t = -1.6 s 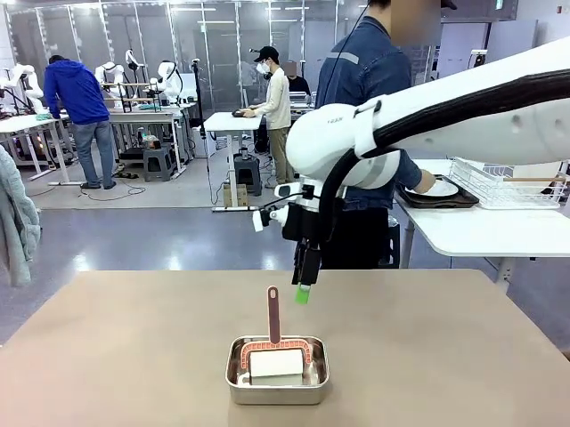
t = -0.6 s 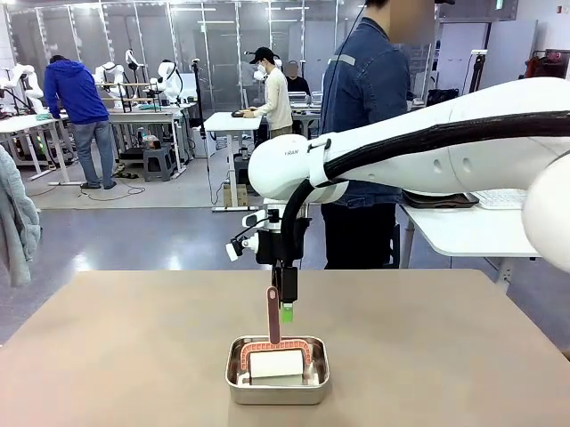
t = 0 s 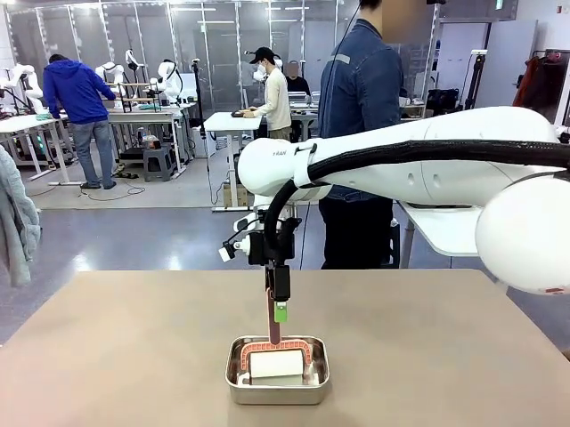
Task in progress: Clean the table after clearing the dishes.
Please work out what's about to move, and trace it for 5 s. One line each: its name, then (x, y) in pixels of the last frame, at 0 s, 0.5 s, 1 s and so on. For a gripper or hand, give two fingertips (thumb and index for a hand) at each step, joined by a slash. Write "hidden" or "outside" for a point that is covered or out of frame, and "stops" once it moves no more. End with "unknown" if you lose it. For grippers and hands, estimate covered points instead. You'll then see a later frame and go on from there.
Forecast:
pink lint roller: (276, 348) (276, 348) (276, 345) (275, 336) (297, 276) (338, 277) (353, 283) (352, 291) (351, 306) (351, 319) (355, 323)
dark gray dishcloth: hidden hidden hidden hidden hidden hidden hidden (423, 144) (420, 138) (418, 133) hidden
dark utensil: hidden hidden hidden hidden (414, 174) (401, 178) hidden (423, 138) (419, 133) (423, 128) (452, 117)
hand on the left: outside outside outside outside (430, 176)/(435, 181) (416, 170)/(417, 176) (421, 150)/(421, 158) (415, 141)/(415, 150) (414, 137)/(414, 144) (418, 131)/(420, 137) (448, 121)/(450, 126)
robot's right gripper: (274, 317)/(279, 323) (275, 320)/(277, 323) (276, 320)/(277, 321) (276, 308)/(276, 309) (306, 245)/(301, 245) (363, 262)/(356, 258) (376, 271)/(370, 267) (376, 271)/(369, 266) (376, 290)/(370, 286) (372, 307)/(366, 302) (373, 313)/(368, 307)

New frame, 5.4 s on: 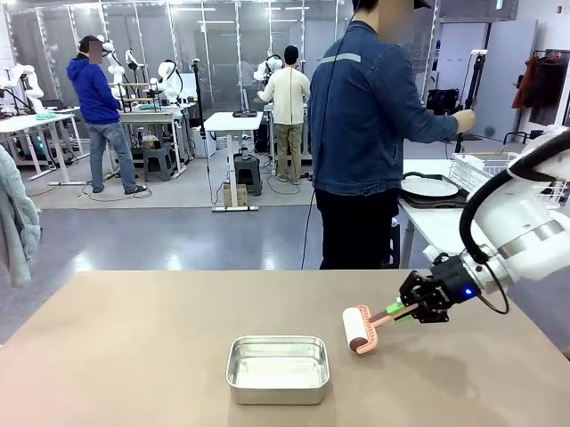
pink lint roller: (367, 326) (414, 328) (453, 329) (489, 328) (525, 328) (533, 325) (533, 326) (533, 326) (533, 326) (450, 270) (366, 259)
white plate: (428, 187) (428, 187) (428, 187) (427, 184) (426, 181) (429, 167) (445, 165) (432, 154) (436, 165) hidden hidden
dark gray dishcloth: hidden hidden hidden hidden (427, 157) (442, 157) (434, 150) (448, 147) (434, 147) hidden hidden
dark utensil: (468, 109) (465, 151) hidden hidden hidden hidden hidden hidden hidden hidden hidden
hand on the left: (471, 112)/(474, 117) (472, 144)/(476, 152) (463, 164)/(461, 174) (447, 168)/(446, 177) (432, 173)/(431, 180) (431, 157)/(426, 168) (437, 159)/(432, 168) (434, 145)/(427, 157) (431, 159)/(425, 168) outside outside
hand on the right: outside outside outside outside (417, 152)/(424, 157) (429, 152)/(437, 157) (426, 150)/(434, 154) (437, 143)/(446, 147) (424, 146)/(433, 149) outside outside
robot's right gripper: (394, 319)/(390, 313) (441, 324)/(437, 317) (482, 322)/(477, 316) (529, 317)/(520, 312) (558, 313)/(548, 310) (560, 303)/(549, 299) (561, 306)/(550, 303) (560, 306)/(549, 303) (559, 304)/(548, 301) (464, 232)/(456, 235) (368, 236)/(363, 242)

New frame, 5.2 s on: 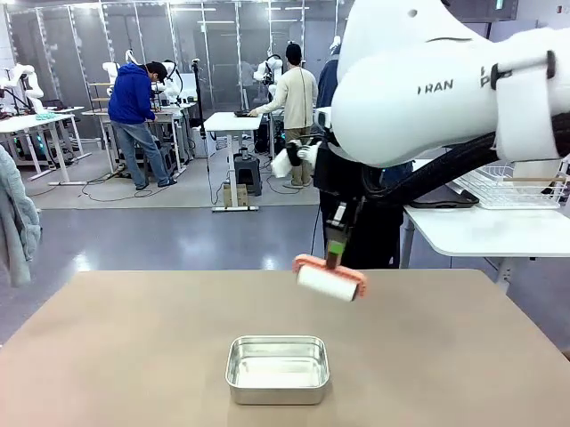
pink lint roller: (331, 266) (312, 282) (293, 297) (278, 312) (279, 327) (277, 337) (274, 344) stops
hand on the left: outside outside outside (409, 208)/(402, 217) (395, 211)/(385, 216) (377, 213)/(366, 218) (356, 215)/(346, 220) (315, 218)/(307, 224) (244, 222)/(239, 229) (204, 230)/(200, 237) (209, 241)/(205, 248)
hand on the right: outside outside outside outside outside outside outside (356, 211)/(357, 217) (321, 229)/(320, 236) (302, 243)/(301, 250) (308, 251)/(309, 258)
robot's right gripper: (337, 244)/(334, 250) (290, 272)/(290, 280) (285, 272)/(284, 280) (284, 287)/(284, 295) (283, 303)/(283, 309) (280, 314)/(280, 318) (274, 321)/(274, 325) (275, 309)/(276, 324) (274, 306)/(274, 322) (278, 295)/(277, 314) (274, 298)/(273, 317)

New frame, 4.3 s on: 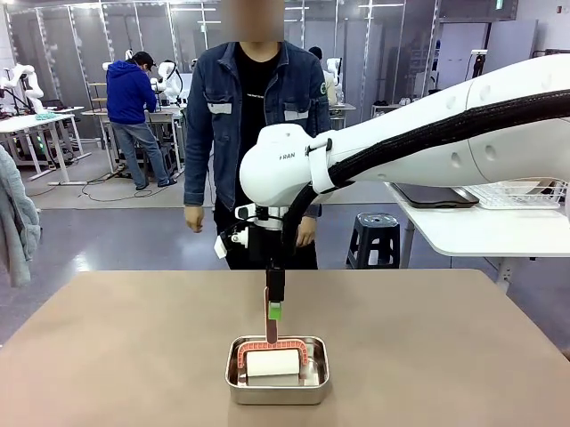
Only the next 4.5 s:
hand on the left: (201, 225)/(198, 232) (207, 237)/(203, 243) (213, 248)/(208, 254) (218, 260)/(214, 265) (214, 262)/(210, 268) (214, 263)/(211, 270) (218, 264)/(215, 270) stops
hand on the right: (299, 240)/(297, 247) (305, 248)/(306, 255) (312, 256)/(314, 262) (318, 263)/(322, 270) (313, 263)/(317, 270) (314, 264)/(318, 270) (319, 264)/(324, 270) stops
robot's right gripper: (273, 299)/(273, 317) (274, 297)/(274, 316) (274, 298)/(274, 317) (279, 282)/(274, 295) (331, 249)/(331, 235) (459, 268)/(471, 242) outside outside stops

